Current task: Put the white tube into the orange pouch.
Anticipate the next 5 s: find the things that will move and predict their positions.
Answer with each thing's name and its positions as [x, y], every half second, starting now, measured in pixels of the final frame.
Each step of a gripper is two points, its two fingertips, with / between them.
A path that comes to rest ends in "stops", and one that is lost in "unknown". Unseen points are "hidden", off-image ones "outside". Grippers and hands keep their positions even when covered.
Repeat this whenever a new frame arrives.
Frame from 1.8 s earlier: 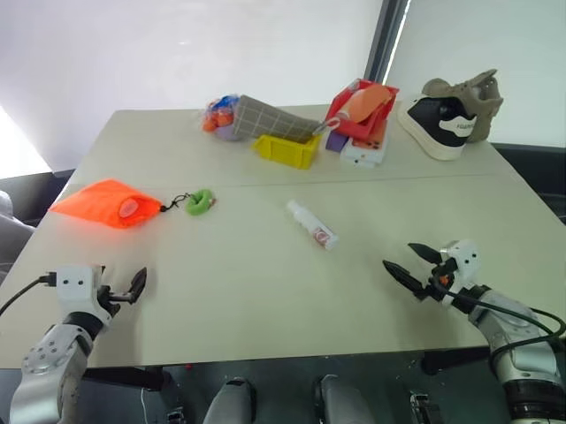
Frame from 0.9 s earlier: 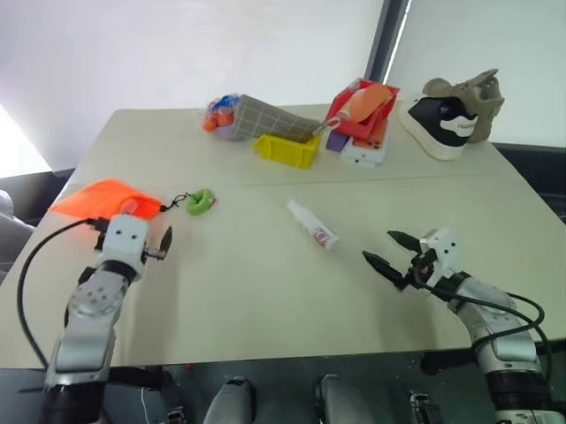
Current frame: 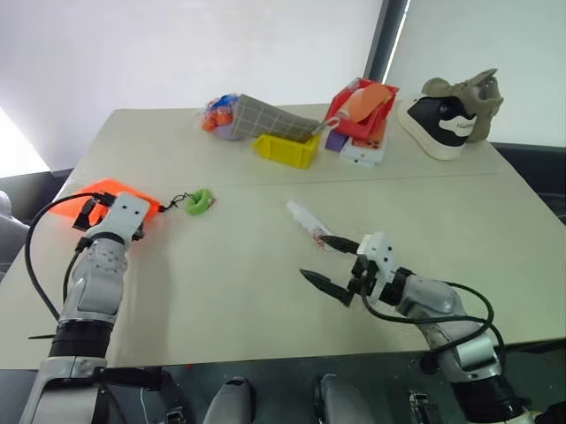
orange drawstring pouch: [106, 203] [106, 201] [178, 223] [194, 228] [210, 233] [217, 233] [220, 233] [223, 237] [221, 243] [210, 250] [203, 253]
white tube: [312, 224] [312, 224] [312, 224] [312, 224] [312, 224] [298, 246] [272, 260] [256, 247] hidden [223, 251] [207, 261]
green plush ring: [200, 202] [200, 202] [222, 197] [230, 203] [238, 209] [241, 210] [240, 211] [240, 212] [238, 213] [240, 217] [245, 229]
left gripper: [113, 208]/[135, 216] [119, 211]/[126, 214] [194, 226]/[199, 230] [201, 234]/[205, 237] [209, 241]/[212, 244] [226, 237]/[229, 240] [242, 234]/[245, 236] [252, 242]/[255, 245] [252, 254]/[255, 258] [227, 273]/[230, 276] [195, 276]/[202, 284]
right gripper: [299, 269]/[318, 237] [288, 274]/[307, 239] [312, 240]/[338, 222] [311, 237]/[333, 223] [311, 234]/[328, 225] [299, 258]/[313, 245] [274, 274]/[286, 256] [249, 256]/[258, 240] [239, 260]/[247, 237] [248, 276]/[260, 243] [257, 266]/[275, 234]

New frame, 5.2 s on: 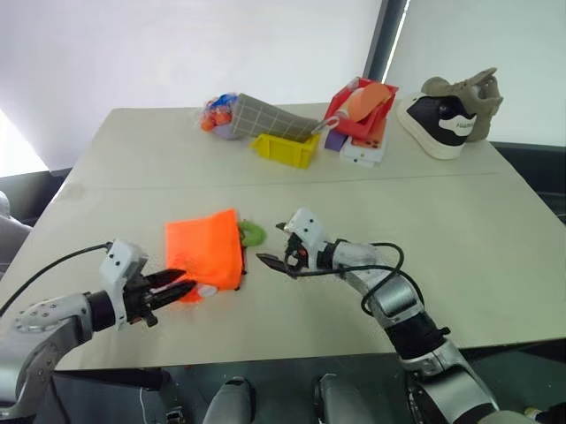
orange drawstring pouch: [203, 254] [198, 259] [198, 259] [203, 258] [209, 254] [212, 254] stops
white tube: [203, 264] [198, 267] [198, 267] [203, 266] [208, 259] [210, 258] [211, 259] [211, 261] [215, 258] stops
green plush ring: [249, 234] [243, 235] [242, 233] [273, 235] [299, 226] [310, 240] [313, 253] [312, 254] [323, 248] [323, 231] [315, 228]
left gripper: [187, 271]/[198, 283] [180, 250]/[198, 261] [180, 246]/[201, 252] [172, 243]/[193, 247] [208, 216]/[227, 229] [228, 210]/[245, 227] [228, 210]/[245, 226] [226, 212]/[245, 226] [228, 212]/[246, 227] [257, 216]/[270, 246] [264, 245]/[270, 270]
right gripper: [256, 254]/[275, 226] [241, 249]/[259, 221] [252, 236]/[256, 231] [287, 238]/[289, 233] [314, 230]/[316, 226] [323, 245]/[326, 241] [319, 262]/[323, 254] [302, 271]/[310, 252] [320, 257]/[324, 252] [322, 241]/[326, 235] [315, 240]/[319, 233]

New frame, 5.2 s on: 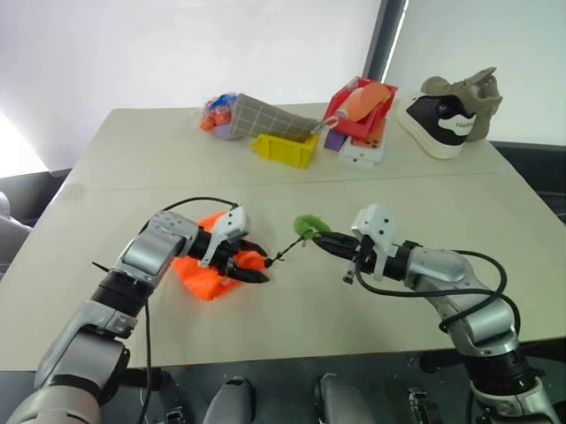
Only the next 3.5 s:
orange drawstring pouch: [214, 255] [214, 256] [214, 257] [213, 257] [210, 255] [206, 250] stops
green plush ring: [312, 227] [310, 226] [309, 226] [309, 226] [321, 223] [333, 227] [327, 237] [327, 237]
left gripper: [267, 256]/[271, 280] [269, 261]/[271, 274] [270, 260]/[273, 275] [269, 261]/[271, 273] [255, 267]/[256, 275] [234, 260]/[238, 277] [192, 237]/[209, 259] [140, 231]/[167, 242]
right gripper: [312, 239]/[316, 232] [310, 238]/[314, 231] [309, 238]/[313, 231] [309, 237]/[313, 231] [322, 230]/[326, 225] [335, 227]/[346, 213] [335, 237]/[358, 213] [348, 238]/[371, 217]

